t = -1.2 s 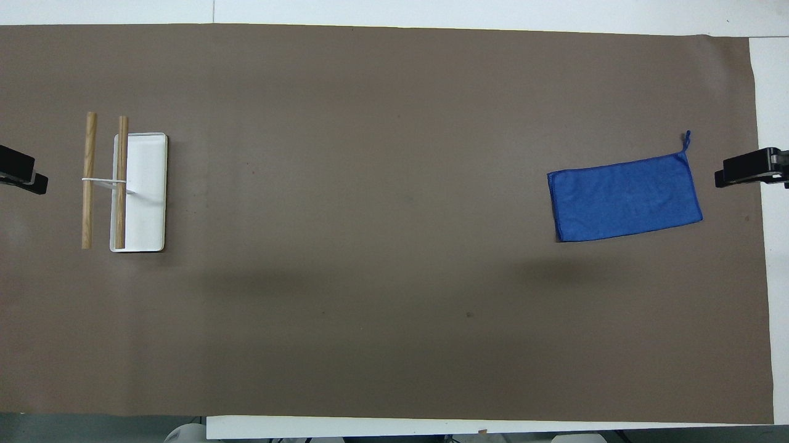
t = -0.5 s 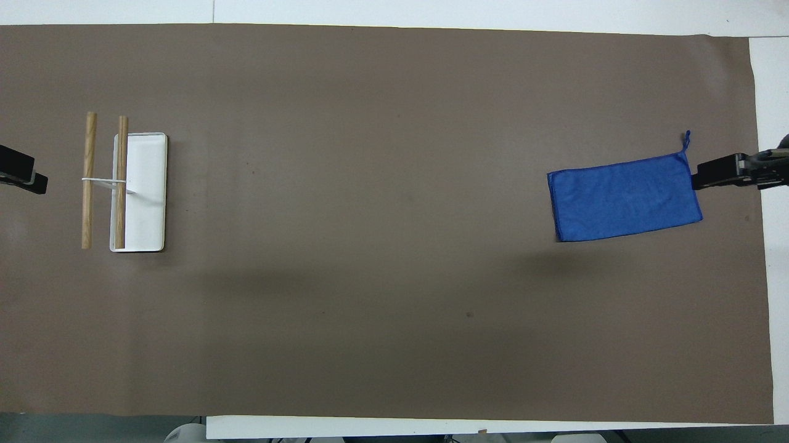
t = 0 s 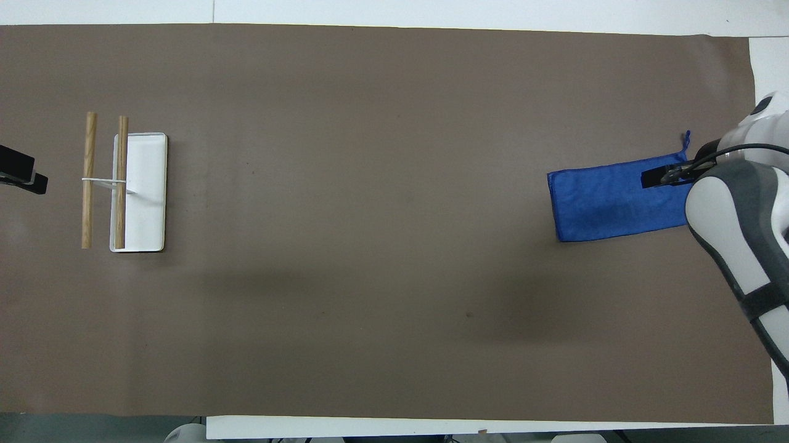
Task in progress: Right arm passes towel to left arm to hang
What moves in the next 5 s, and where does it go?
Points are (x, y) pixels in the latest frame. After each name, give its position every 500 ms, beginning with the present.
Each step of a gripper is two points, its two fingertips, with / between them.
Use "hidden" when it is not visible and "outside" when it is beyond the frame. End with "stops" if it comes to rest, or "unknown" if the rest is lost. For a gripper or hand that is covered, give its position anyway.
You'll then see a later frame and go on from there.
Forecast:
blue towel: (624, 198) (624, 198) (625, 198) (623, 199) (609, 205) (517, 212) (406, 210) (310, 203) (261, 200) stops
robot's left gripper: (37, 186)/outside (37, 186)/outside (37, 186)/outside (37, 186)/outside (37, 186)/outside (37, 186)/outside (30, 183)/outside (103, 175)/(59, 226) (173, 186)/(170, 248) (213, 183)/(226, 241) (236, 184)/(246, 216)
robot's right gripper: (695, 175)/(646, 182) (669, 185)/(627, 198) (664, 189)/(626, 201) (645, 194)/(640, 195) (642, 197)/(641, 198) (539, 200)/(537, 199) (428, 191)/(427, 189) (339, 177)/(338, 174) (281, 174)/(280, 171) stops

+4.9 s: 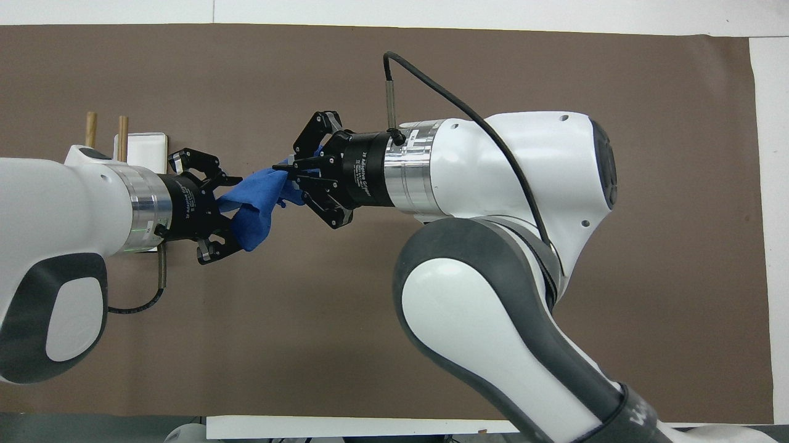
blue towel: (259, 204) (259, 204) (259, 205) (262, 213) (157, 187) (135, 184) (97, 166) (94, 170) (115, 172) (122, 172) (122, 172)
robot's left gripper: (234, 182)/(246, 224) (242, 197)/(243, 202) (241, 198)/(241, 200) (208, 184)/(208, 185) (130, 170)/(130, 172) (80, 152)/(81, 154) (8, 122)/(8, 123) (15, 155)/(15, 157) (19, 173)/(17, 191) outside (6, 169)/outside
robot's right gripper: (281, 174)/(280, 171) (281, 174)/(280, 171) (281, 175)/(280, 169) (320, 196)/(296, 153) (496, 190)/(444, 173) (688, 181)/(628, 179) (775, 173)/(706, 175) (770, 179)/(702, 181) (771, 179)/(702, 181) (781, 177)/(711, 180) (781, 177)/(711, 180)

